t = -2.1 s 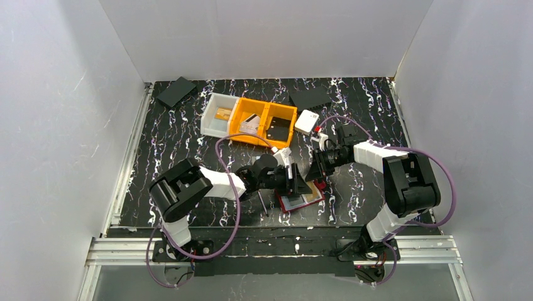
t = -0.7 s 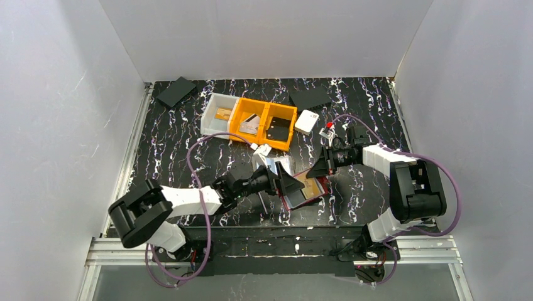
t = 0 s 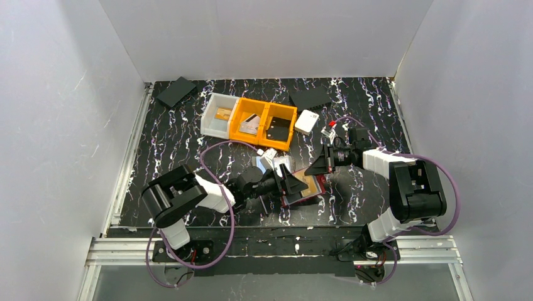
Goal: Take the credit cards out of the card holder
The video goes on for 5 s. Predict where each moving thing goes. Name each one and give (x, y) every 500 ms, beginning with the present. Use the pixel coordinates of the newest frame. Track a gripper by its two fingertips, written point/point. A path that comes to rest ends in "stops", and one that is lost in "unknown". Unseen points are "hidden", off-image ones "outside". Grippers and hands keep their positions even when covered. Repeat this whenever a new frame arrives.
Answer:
left gripper: (308, 186)/(301, 190) (307, 184)/(300, 189) (305, 184)/(299, 188) (301, 188)/(296, 192) (298, 189)/(293, 193) stops

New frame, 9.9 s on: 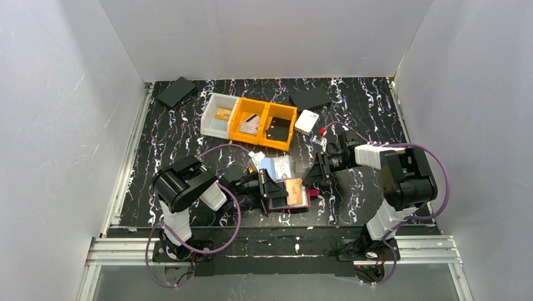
gold credit card: (294, 192) (295, 191) (293, 192) (285, 192) (281, 192) (293, 187) (298, 192) (298, 187) (297, 182) (276, 163) hidden
left gripper: (289, 194)/(286, 196) (290, 192)/(287, 196) (287, 193)/(284, 196) (279, 194)/(277, 196) (276, 195)/(274, 197) (288, 189)/(286, 192) (291, 193)/(289, 195) (293, 189)/(291, 191) (295, 184)/(293, 186) (275, 163)/(273, 166) (226, 135)/(223, 137)
right gripper: (301, 183)/(305, 185) (301, 183)/(305, 185) (301, 183)/(304, 185) (303, 183)/(306, 185) (304, 183)/(307, 185) (302, 185)/(304, 194) (300, 188)/(303, 191) (300, 185)/(303, 186) (300, 179)/(302, 182) (305, 174)/(308, 177) (308, 174)/(311, 176)

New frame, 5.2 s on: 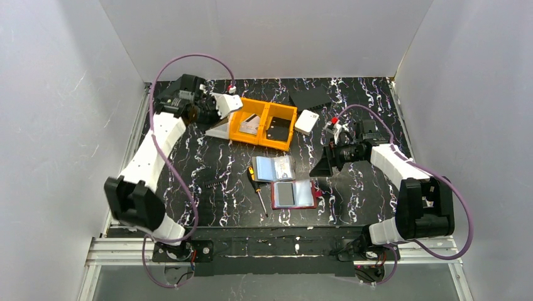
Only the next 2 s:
left gripper: (208, 126)/(206, 128) (217, 114)/(214, 116) (214, 115)/(212, 118) (211, 117)/(208, 120) (210, 120)/(206, 122)

